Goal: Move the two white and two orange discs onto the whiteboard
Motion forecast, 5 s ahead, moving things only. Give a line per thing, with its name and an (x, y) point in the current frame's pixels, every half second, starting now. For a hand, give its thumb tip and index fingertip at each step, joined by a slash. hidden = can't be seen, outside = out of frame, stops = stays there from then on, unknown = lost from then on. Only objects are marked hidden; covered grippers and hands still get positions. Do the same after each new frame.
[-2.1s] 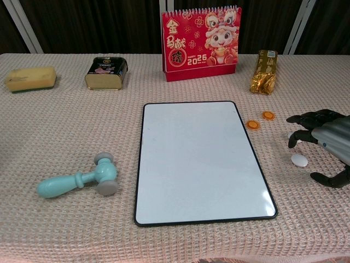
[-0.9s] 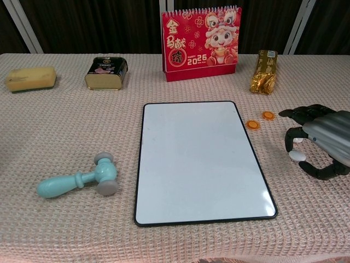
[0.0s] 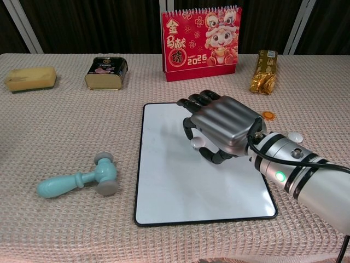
white disc: (295, 137) (295, 137) (295, 137) (295, 137) (290, 134) (254, 138) (221, 143) (215, 140) (210, 140) stops
right robot hand: (201, 149)/(190, 138) (242, 133)/(225, 91) (300, 142)/(284, 120) (302, 146)/(289, 128) (292, 142)/(283, 129) (255, 147)/(247, 133) (223, 152)/(214, 139) (217, 148)/(209, 135) (213, 147)/(203, 135) (215, 149)/(200, 131) (229, 134)/(214, 113)

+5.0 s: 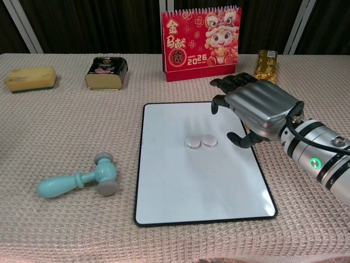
orange disc: (253, 125) (253, 125) (253, 125) (252, 124) (254, 121) (222, 117) (198, 120) (191, 122) stops
right robot hand: (229, 134)/(214, 113) (261, 123)/(251, 108) (258, 130)/(249, 117) (256, 131)/(249, 118) (255, 128)/(249, 116) (224, 124)/(217, 112) (201, 125)/(191, 108) (224, 116)/(212, 94) (265, 107)/(254, 84) (274, 120)/(267, 104) (268, 121)/(262, 109)

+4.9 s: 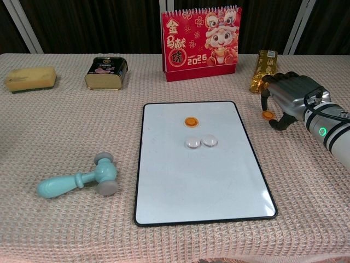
orange disc: (268, 116) (254, 110) (220, 118) (211, 119) (207, 121) (207, 121) (207, 122) (207, 122) (203, 122) stops
right robot hand: (271, 122)/(265, 110) (256, 117)/(252, 105) (222, 124)/(217, 112) (214, 125)/(207, 115) (210, 126)/(203, 116) (210, 127)/(201, 113) (212, 128)/(201, 108) (212, 127)/(206, 116) (208, 127)/(202, 116) (207, 127)/(200, 116) (230, 112)/(214, 78)

